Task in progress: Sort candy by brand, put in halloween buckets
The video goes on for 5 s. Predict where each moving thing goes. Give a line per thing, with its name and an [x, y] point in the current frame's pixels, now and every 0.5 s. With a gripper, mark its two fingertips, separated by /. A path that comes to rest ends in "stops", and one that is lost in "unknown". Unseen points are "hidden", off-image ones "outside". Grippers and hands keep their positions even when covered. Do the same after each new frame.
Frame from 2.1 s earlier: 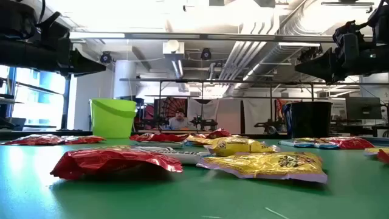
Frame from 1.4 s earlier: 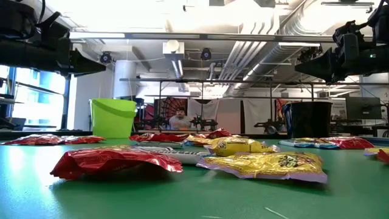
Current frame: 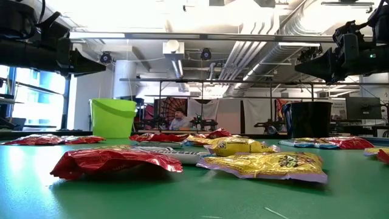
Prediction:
robot's left gripper: [106, 69]/[106, 69] [106, 69]/[106, 69] [106, 69]/[106, 69] [106, 69]/[106, 69] [106, 68]/[106, 68] [107, 60]/[107, 60] [107, 56]/[107, 56] [107, 57]/[107, 57] [106, 69]/[106, 69] stops
robot's right gripper: [295, 70]/[295, 70] [295, 70]/[295, 70] [295, 66]/[295, 66] [295, 66]/[295, 66] [295, 58]/[295, 58] [276, 51]/[276, 51] [255, 52]/[255, 52] [232, 76]/[232, 76] [234, 110]/[244, 113] [238, 130]/[248, 132] [238, 136]/[245, 136]

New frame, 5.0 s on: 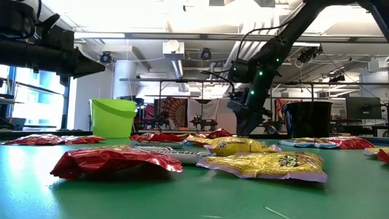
yellow Sour Patch Kids packet: [238, 138] [237, 137] [236, 133] [235, 134] [236, 136] [237, 137] [237, 119] [236, 89] [282, 90] hidden hidden
robot's right gripper: [238, 136]/[245, 136] [242, 141]/[244, 141] [242, 122]/[242, 122] [239, 88]/[239, 89] [235, 113]/[237, 110] [235, 137]/[237, 131] [237, 138]/[237, 137] [236, 85]/[236, 85] [290, 83]/[290, 83] [304, 105]/[305, 105] [280, 89]/[284, 89]

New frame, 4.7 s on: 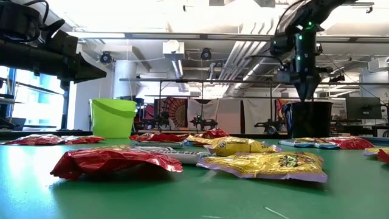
yellow Sour Patch Kids packet: [240, 147] [240, 147] [240, 147] [240, 147] [240, 147] [240, 147] [240, 147] [240, 147] [239, 145] [211, 119] [195, 82]
robot's right gripper: [303, 101]/[308, 100] [253, 77]/[253, 78] [223, 99]/[223, 99] [214, 135]/[214, 135] [207, 117]/[208, 118] [218, 88]/[226, 100] [219, 99]/[231, 110] [233, 121]/[232, 128] [238, 148]/[236, 152] [211, 116]/[211, 116] [199, 76]/[199, 76]

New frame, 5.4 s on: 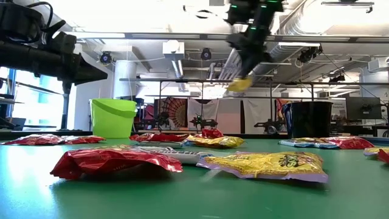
robot's left gripper: [108, 77]/[108, 77] [108, 77]/[108, 77] [108, 77]/[108, 77] [108, 76]/[108, 76] [111, 58]/[111, 58] [137, 56]/[137, 56] [168, 68]/[168, 67] [196, 92]/[192, 92] [212, 125]/[208, 130] [201, 138]/[196, 145] [201, 149]/[197, 153]
robot's right gripper: [245, 79]/[245, 79] [294, 91]/[294, 91] [302, 101]/[302, 101] [302, 103]/[309, 102] [301, 75]/[302, 75] [293, 52]/[293, 52] [290, 47]/[290, 47] [291, 47]/[291, 47] [291, 47]/[291, 47] [290, 47]/[290, 47] [288, 45]/[288, 45]

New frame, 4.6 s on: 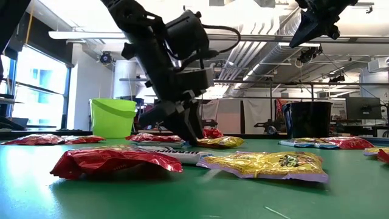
yellow Sour Patch Kids packet: [218, 142] [218, 142] [212, 125] [200, 81] [194, 48] [189, 35] [189, 31] [182, 27] [173, 23] stops
robot's left gripper: [201, 139]/[196, 145] [201, 150]/[199, 152] [198, 117]/[198, 117] [192, 60]/[192, 60] [183, 27]/[183, 27] [182, 18]/[182, 18] [182, 17]/[182, 17] [187, 7]/[187, 7] [188, 5]/[188, 5] stops
robot's right gripper: [290, 47]/[290, 47] [288, 45]/[288, 45] [286, 41]/[286, 41] [269, 40]/[269, 45] [211, 16]/[214, 28] [203, 10]/[207, 22] [203, 9]/[207, 25] [195, 17]/[198, 28] [196, 22]/[197, 26] [189, 12]/[192, 32] [179, 27]/[182, 39]

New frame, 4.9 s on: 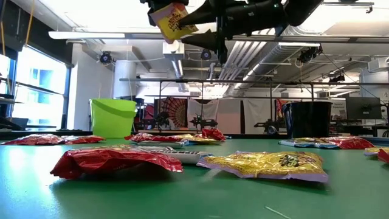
yellow Sour Patch Kids packet: [173, 22] [174, 24] [192, 32] [248, 59] [285, 84] [296, 96] hidden hidden hidden hidden hidden
robot's left gripper: [188, 2]/[188, 2] [187, 4]/[187, 4] [180, 5]/outside [172, 20]/[175, 12] [174, 18]/[176, 10] [173, 19]/[176, 11] [173, 19]/[176, 11] [173, 19]/[176, 11] [173, 18]/[176, 10] [173, 19]/[176, 10] [169, 38]/[172, 30]
robot's right gripper: [179, 25]/[182, 40] [181, 33]/[181, 34] [194, 30]/[194, 30] [263, 71]/[264, 71] [299, 85]/[300, 85] [303, 103]/[304, 103] [304, 117]/[304, 117] [301, 118]/[310, 118] [292, 92]/[302, 94] [296, 55]/[304, 62] [352, 42]/[358, 55]

